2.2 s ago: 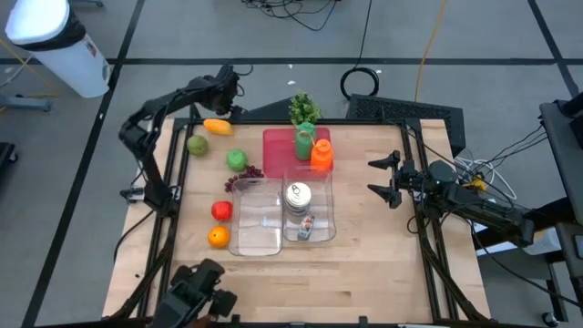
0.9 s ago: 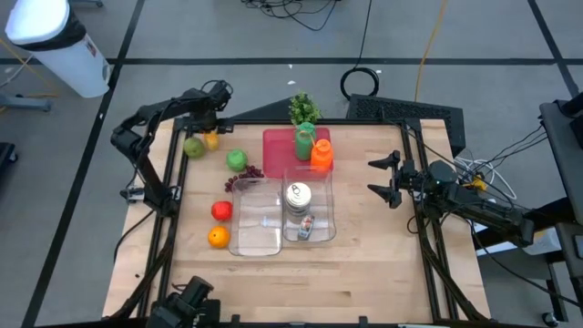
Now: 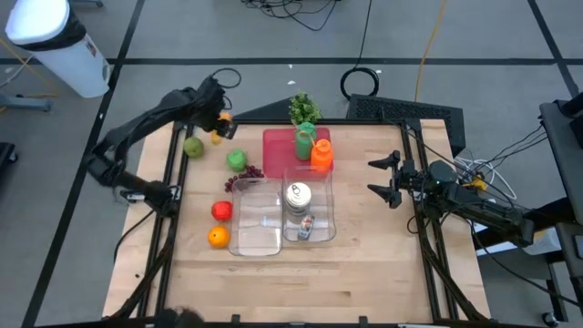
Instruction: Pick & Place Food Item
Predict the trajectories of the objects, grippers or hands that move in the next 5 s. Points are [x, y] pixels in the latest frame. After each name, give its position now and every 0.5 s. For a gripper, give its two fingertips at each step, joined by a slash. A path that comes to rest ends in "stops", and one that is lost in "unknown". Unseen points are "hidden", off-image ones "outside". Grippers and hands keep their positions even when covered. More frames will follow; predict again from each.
yellow mango: [220, 128] [246, 169] hidden hidden [258, 193] stops
olive green pear: [193, 148] hidden [193, 148] [193, 148] [193, 148] [193, 148] [193, 148] [198, 148] [202, 148] [207, 148] [215, 148]
robot's left gripper: [216, 128]/[225, 133] [244, 163]/[246, 175] [255, 188]/[254, 199] [256, 182]/[256, 200] [248, 156]/[256, 175] [190, 136]/[211, 141] [183, 135]/[203, 134] [183, 146]/[202, 143] [184, 150]/[203, 150] [201, 146]/[217, 156] [210, 143]/[224, 156]

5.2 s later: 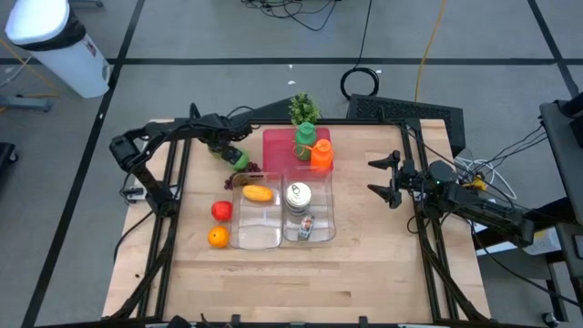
olive green pear: [218, 149] hidden [264, 163] [267, 184] [271, 195] [276, 187] [286, 188] [294, 197] [292, 200] [290, 203] [288, 205]
robot's left gripper: [209, 142]/[223, 152] [219, 131]/[232, 139] [255, 158]/[263, 172] [265, 185]/[264, 203] [267, 186]/[266, 205] [270, 175]/[270, 193] [283, 175]/[283, 193] [290, 187]/[288, 206] [290, 187]/[288, 206] [288, 187]/[287, 206] [270, 176]/[271, 194]
robot's right gripper: [366, 187]/[366, 167] [366, 187]/[366, 167] [366, 187]/[366, 167] [366, 187]/[366, 166] [372, 186]/[368, 168] [367, 178]/[366, 161] [348, 210]/[341, 184] [313, 220]/[309, 191] [295, 214]/[294, 187] [292, 214]/[292, 191] [288, 217]/[288, 197]

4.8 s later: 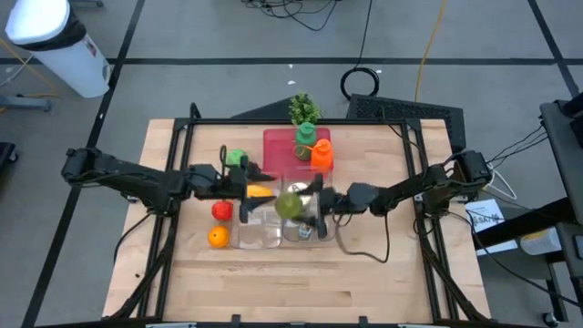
olive green pear: [289, 205] [288, 206] [288, 206] [288, 206] [287, 206] [271, 201] [258, 197] [257, 205] [256, 211] [253, 211] [250, 210]
robot's left gripper: [275, 177]/[276, 195] [278, 184]/[277, 203] [286, 190]/[285, 206] [285, 193]/[285, 198] [285, 200]/[285, 201] [269, 195]/[269, 196] [252, 191]/[252, 191] [255, 196]/[255, 196] [254, 202]/[254, 202] [252, 202]/[252, 202] [243, 199]/[243, 199]

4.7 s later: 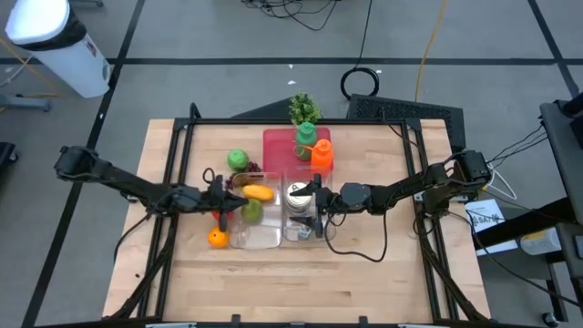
green apple: [238, 159] [238, 159] [238, 159] [238, 159] [238, 159] [238, 159] [238, 157] [236, 154] [240, 150] [251, 162] [263, 179]
robot's left gripper: [249, 201]/[249, 201] [242, 199]/[242, 200] [242, 194]/[243, 197] [240, 183]/[244, 193] [226, 149]/[239, 158] [222, 147]/[238, 155] [230, 152]/[245, 159] [230, 150]/[242, 157] [234, 140]/[244, 147] [247, 159]/[250, 170] [240, 174]/[236, 187]
robot's right gripper: [288, 217]/[288, 195] [288, 217]/[288, 195] [288, 217]/[288, 195] [288, 217]/[288, 195] [288, 216]/[288, 194] [287, 213]/[288, 192] [288, 213]/[288, 192] [288, 214]/[288, 192] [288, 214]/[289, 192] [288, 214]/[289, 192] [286, 202]/[290, 178]

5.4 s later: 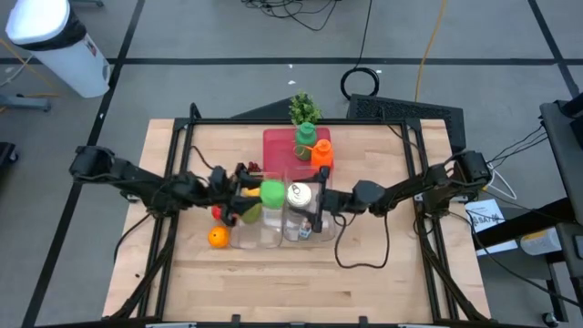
green apple: [272, 193] [289, 203] [291, 205] [291, 210] [300, 224] [303, 232] [304, 230] [295, 218] [284, 204] [291, 207] [291, 208]
robot's left gripper: [266, 183]/[263, 197] [284, 191]/[281, 206] [287, 193]/[284, 208] [285, 194]/[281, 214] [281, 204]/[280, 224] [300, 219]/[299, 245] [305, 220]/[303, 241] [293, 208]/[292, 229] [280, 193]/[279, 212] [290, 197]/[290, 216] [290, 198]/[290, 217]
robot's right gripper: [288, 207]/[292, 182] [291, 216]/[295, 189] [292, 217]/[294, 194] [294, 221]/[294, 200] [307, 234]/[303, 214] [306, 240]/[303, 221] [307, 241]/[302, 223] [313, 222]/[313, 195] [309, 216]/[311, 188] [300, 219]/[300, 195] [300, 209]/[300, 201]

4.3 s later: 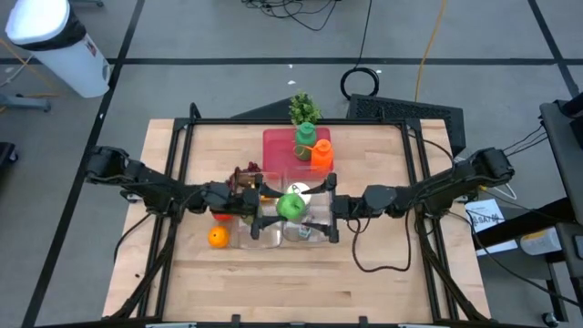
green apple: [291, 207] [291, 208] [291, 209] [292, 208] [300, 212] [299, 217] [287, 217] [269, 215] stops
robot's left gripper: [288, 197]/[287, 216] [290, 198]/[290, 217] [290, 198]/[290, 218] [290, 198]/[290, 217] [285, 189]/[286, 215] [283, 191]/[283, 215] [270, 175]/[272, 201] [265, 172]/[269, 196] [265, 172]/[269, 196] [265, 172]/[269, 196] [263, 178]/[268, 200]
robot's right gripper: [301, 222]/[300, 193] [299, 211]/[300, 198] [297, 209]/[297, 203] [296, 204]/[296, 203] [304, 210]/[304, 210] [302, 210]/[302, 210] [291, 214]/[291, 214] [264, 209]/[264, 209] [265, 204]/[265, 204] [266, 203]/[266, 200] [270, 203]/[270, 192]

